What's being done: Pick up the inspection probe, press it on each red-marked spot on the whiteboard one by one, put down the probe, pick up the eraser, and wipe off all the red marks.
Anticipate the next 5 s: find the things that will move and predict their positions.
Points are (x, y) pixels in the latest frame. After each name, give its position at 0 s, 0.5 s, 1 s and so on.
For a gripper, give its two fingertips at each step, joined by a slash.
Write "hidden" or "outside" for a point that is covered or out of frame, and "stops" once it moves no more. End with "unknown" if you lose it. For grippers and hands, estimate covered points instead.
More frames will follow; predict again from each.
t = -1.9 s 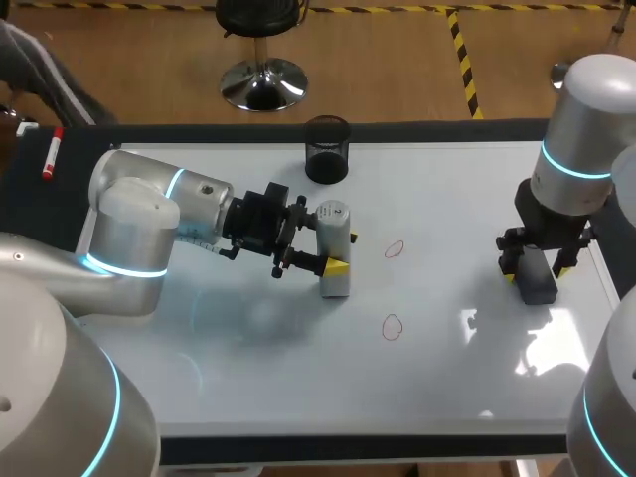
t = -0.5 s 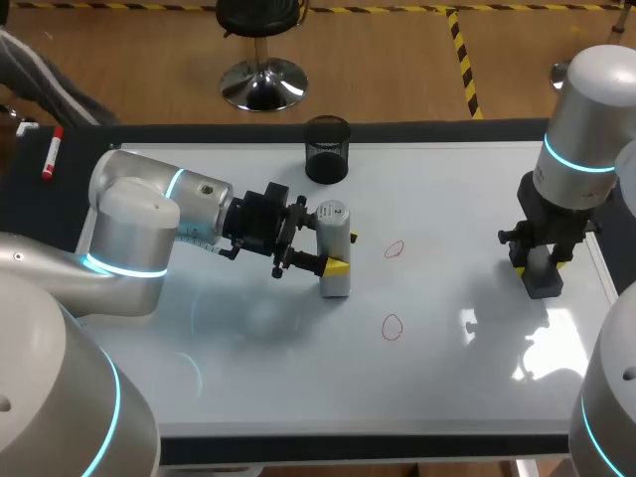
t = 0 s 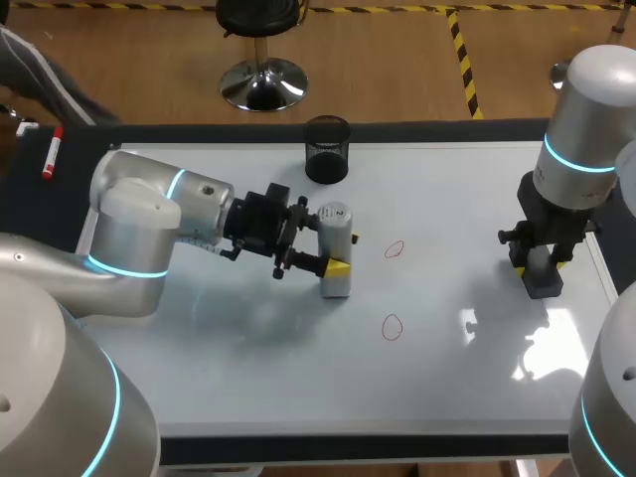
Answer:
grey cylindrical inspection probe: (336, 250) (340, 241) (331, 231) (322, 220) (284, 222) (238, 222) (200, 221) (174, 225) (158, 229) stops
robot's left gripper: (358, 240)/(352, 265) (364, 231)/(358, 256) (365, 217)/(358, 242) (347, 209)/(340, 234) (308, 210)/(302, 236) (264, 211)/(257, 237) (225, 207)/(217, 234) (197, 211)/(189, 238) (181, 214)/(173, 241) stops

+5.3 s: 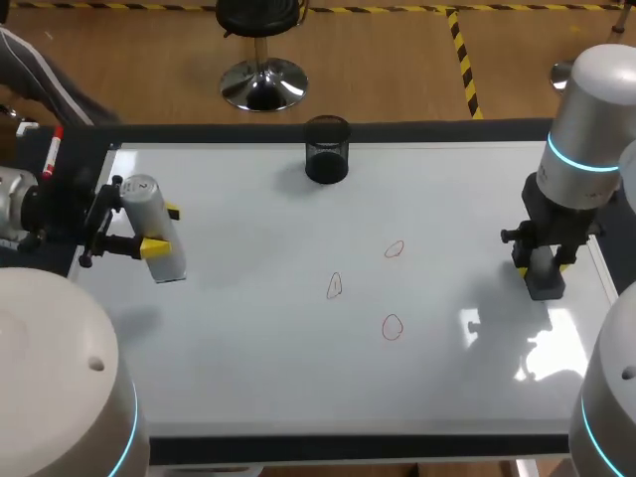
dark grey whiteboard eraser: (543, 272) (530, 284) (500, 291) (458, 296) (422, 296) (386, 296) (347, 298) (316, 301) (294, 299) (293, 292) (304, 290)
robot's right gripper: (521, 274)/(548, 272) (519, 285)/(549, 285) (488, 294)/(518, 294) (442, 296)/(472, 297) (404, 295)/(433, 295) (370, 297)/(399, 296) (331, 296)/(359, 294) (303, 304)/(330, 302) (281, 300)/(308, 298) (279, 294)/(306, 293) (291, 292)/(317, 292)

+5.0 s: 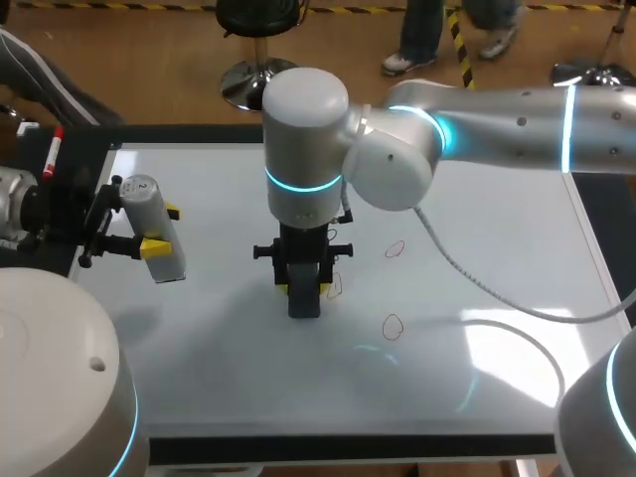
dark grey whiteboard eraser: (304, 290) (325, 284) (346, 278) (335, 277) (325, 279) (322, 281) (320, 284) (339, 280) (345, 275) (355, 270) (373, 273)
robot's right gripper: (291, 292)/(317, 292) (317, 288)/(344, 289) (338, 279)/(364, 281) (322, 275)/(349, 276) (299, 280)/(326, 280) (289, 288)/(315, 288) (301, 287)/(328, 287) (328, 280)/(354, 282) (330, 277)/(358, 276) (340, 275)/(367, 273) (355, 275)/(383, 272)

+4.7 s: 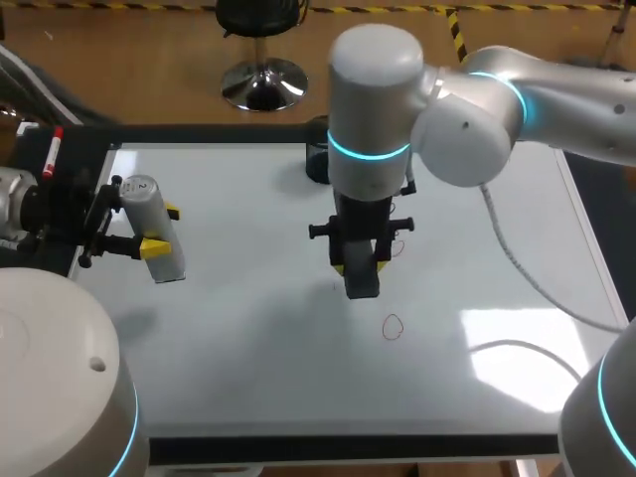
grey cylindrical inspection probe: (154, 229) (154, 229) (154, 229) (154, 229) (154, 229) (154, 229) (154, 229) (163, 236) (181, 252) (207, 258) (235, 253)
dark grey whiteboard eraser: (360, 268) (382, 276) (413, 280) (445, 281) (462, 279) stops
robot's left gripper: (178, 214)/(170, 241) (178, 214)/(170, 241) (178, 214)/(170, 241) (178, 214)/(170, 241) (178, 214)/(170, 241) (178, 214)/(170, 241) (178, 214)/(170, 241) (188, 221)/(181, 247) (205, 237)/(199, 265) (230, 243)/(225, 272) (259, 238)/(254, 267)
robot's right gripper: (344, 273)/(371, 271) (364, 280)/(393, 277) (393, 283)/(422, 280) (429, 283)/(458, 280) (444, 281)/(473, 279) stops

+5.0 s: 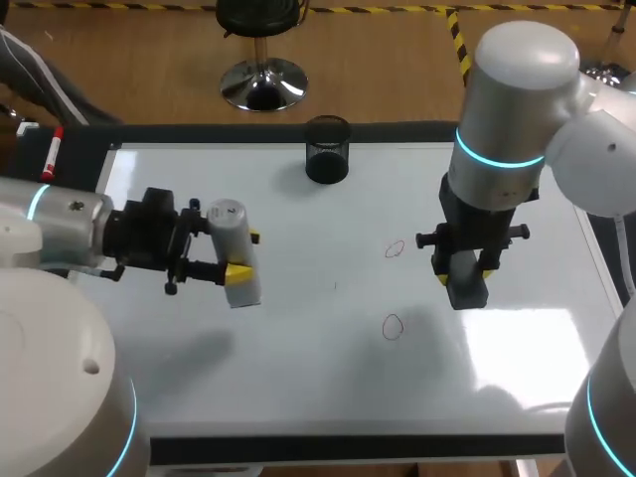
grey cylindrical inspection probe: (235, 253) (251, 263) (265, 272) (279, 274) (299, 273) (322, 277) (343, 282) (364, 286) (380, 283) (391, 281) (401, 281)
dark grey whiteboard eraser: (465, 279) (466, 280) (472, 281) (490, 284) (502, 286) stops
robot's left gripper: (259, 238)/(254, 267) (277, 245)/(272, 274) (291, 258)/(286, 288) (303, 261)/(298, 290) (325, 259)/(320, 289) (344, 263)/(339, 293) (368, 275)/(365, 305) (387, 273)/(384, 303) (404, 269)/(400, 298) (415, 269)/(411, 296) (425, 270)/(420, 297)
robot's right gripper: (445, 282)/(474, 280) (445, 282)/(474, 280) (451, 285)/(480, 281) (470, 286)/(499, 282) (480, 289)/(509, 284) stops

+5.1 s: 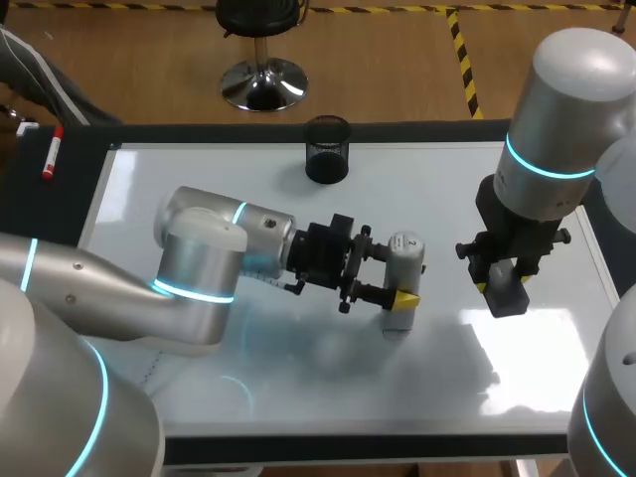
robot's left gripper: (426, 270)/(421, 297) (430, 271)/(425, 298) (427, 272)/(422, 299) (427, 275)/(422, 301) (427, 274)/(421, 301) (427, 274)/(421, 301) (427, 274)/(421, 301) (428, 276)/(422, 303) (427, 277)/(421, 304) (426, 264)/(420, 291) (427, 256)/(421, 284)

